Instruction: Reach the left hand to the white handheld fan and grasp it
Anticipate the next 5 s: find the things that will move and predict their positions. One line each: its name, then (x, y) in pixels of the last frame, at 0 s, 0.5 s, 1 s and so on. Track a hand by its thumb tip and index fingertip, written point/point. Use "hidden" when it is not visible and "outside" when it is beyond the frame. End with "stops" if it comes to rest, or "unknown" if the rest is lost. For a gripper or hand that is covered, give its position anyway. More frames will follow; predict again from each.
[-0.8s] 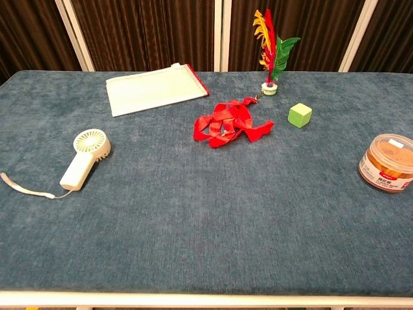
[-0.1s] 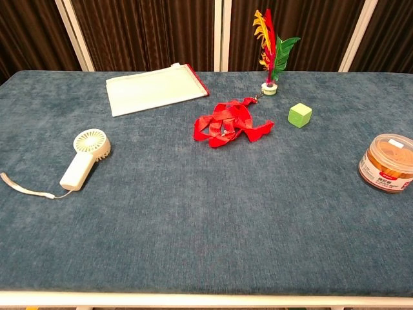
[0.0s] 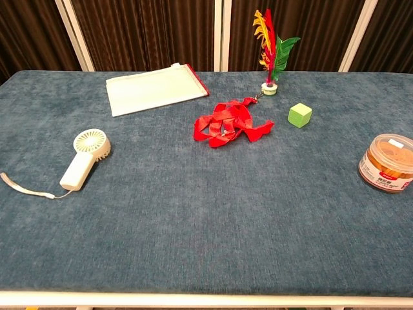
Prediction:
left robot hand: outside (0, 159)/(35, 118) (37, 184)/(74, 147) (43, 187)/(78, 152) (44, 186)/(79, 153) (46, 187)/(81, 154) (48, 189)/(83, 155) (49, 192)/(84, 157) (37, 173)/(71, 136) outside outside

